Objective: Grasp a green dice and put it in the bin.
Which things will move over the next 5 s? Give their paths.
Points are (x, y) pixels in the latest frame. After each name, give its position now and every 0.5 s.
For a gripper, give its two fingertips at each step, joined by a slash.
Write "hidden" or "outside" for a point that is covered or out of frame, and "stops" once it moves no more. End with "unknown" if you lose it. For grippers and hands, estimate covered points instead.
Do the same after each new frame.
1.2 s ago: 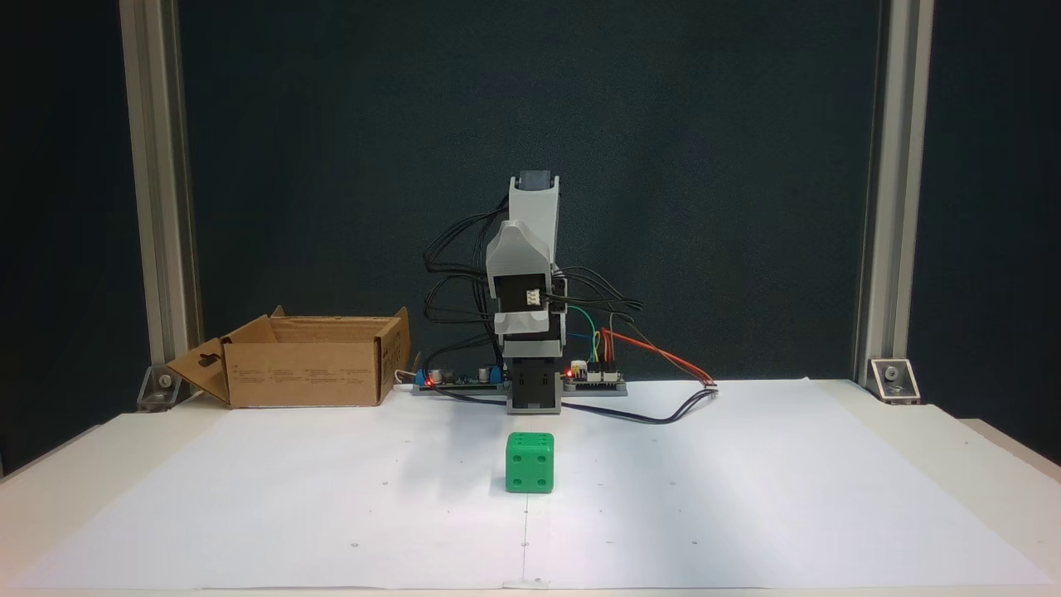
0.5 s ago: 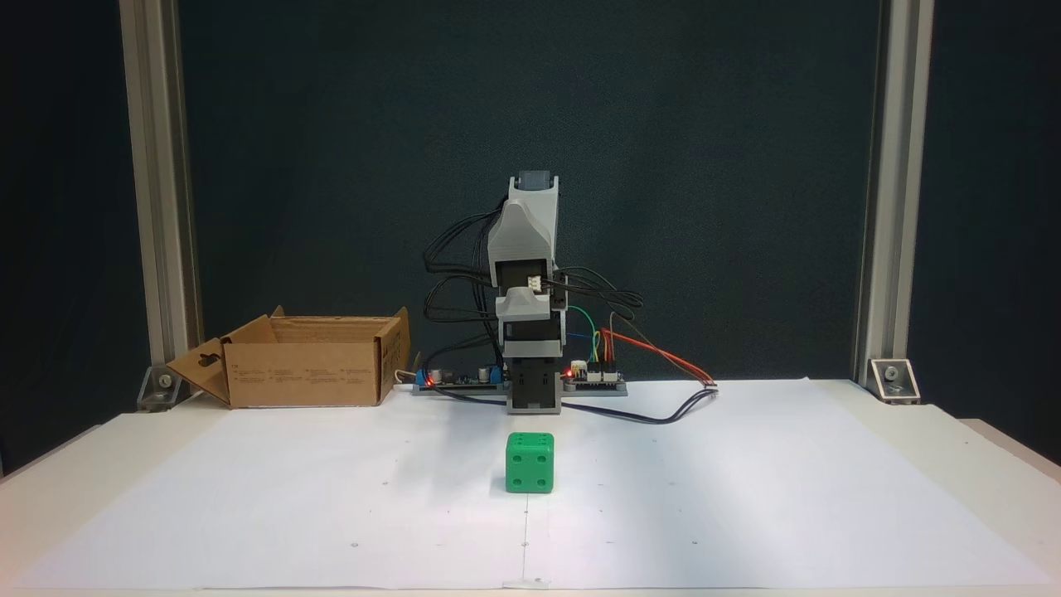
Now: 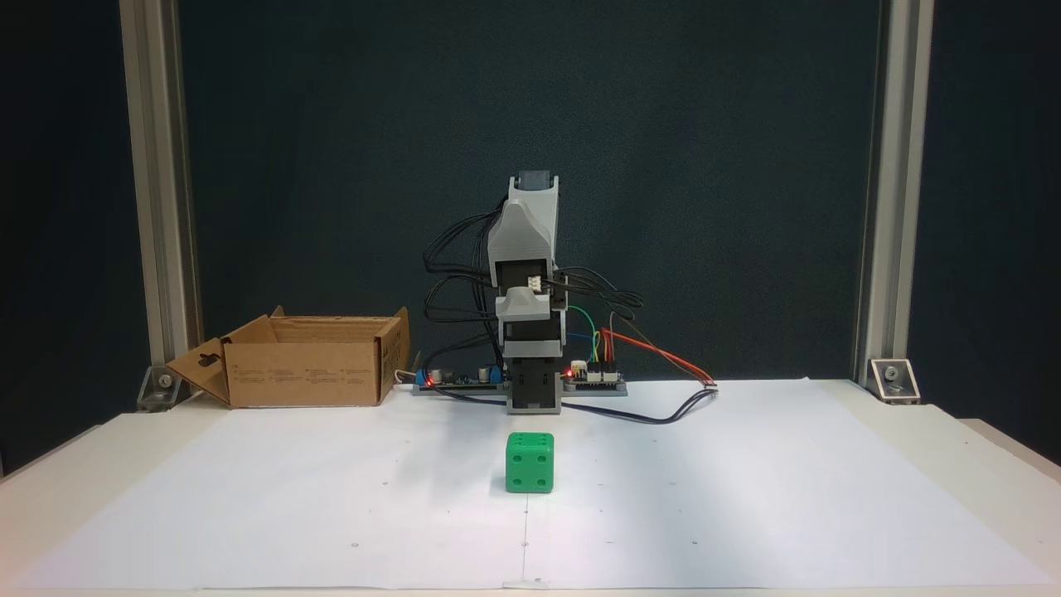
gripper: (526, 168)/(530, 225) (533, 168)/(537, 225) (534, 168)/(538, 224) (516, 208)/(519, 282) (533, 134)/(536, 212) (552, 342)/(551, 353) (544, 360)/(545, 371) (546, 407)/(547, 412) (553, 429)/(553, 429) (554, 458)/(554, 452) (556, 499)/(556, 487)

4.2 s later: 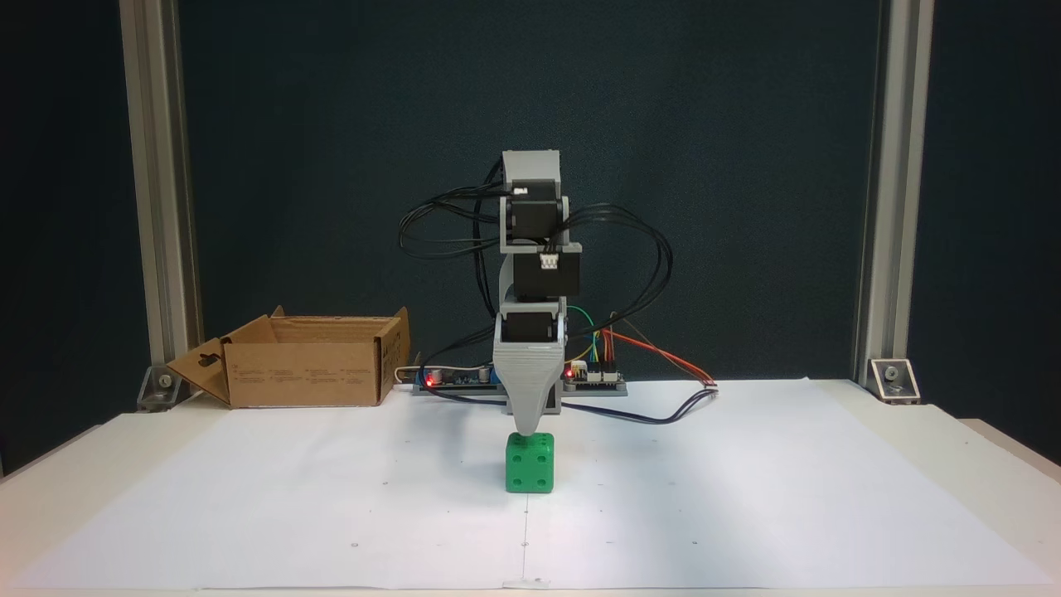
green dice: (529, 463) (529, 463) (529, 463) (521, 408) (477, 322) (378, 279) (338, 307) hidden hidden hidden hidden
gripper: (553, 440)/(553, 436) (555, 476)/(555, 468) (556, 502)/(556, 491) (544, 488)/(545, 485) (488, 246)/(497, 273) (310, 237)/(327, 259) (277, 279)/(298, 294) (249, 307)/(289, 331) (243, 153)/(264, 205) (450, 84)/(460, 163) (561, 154)/(564, 235)

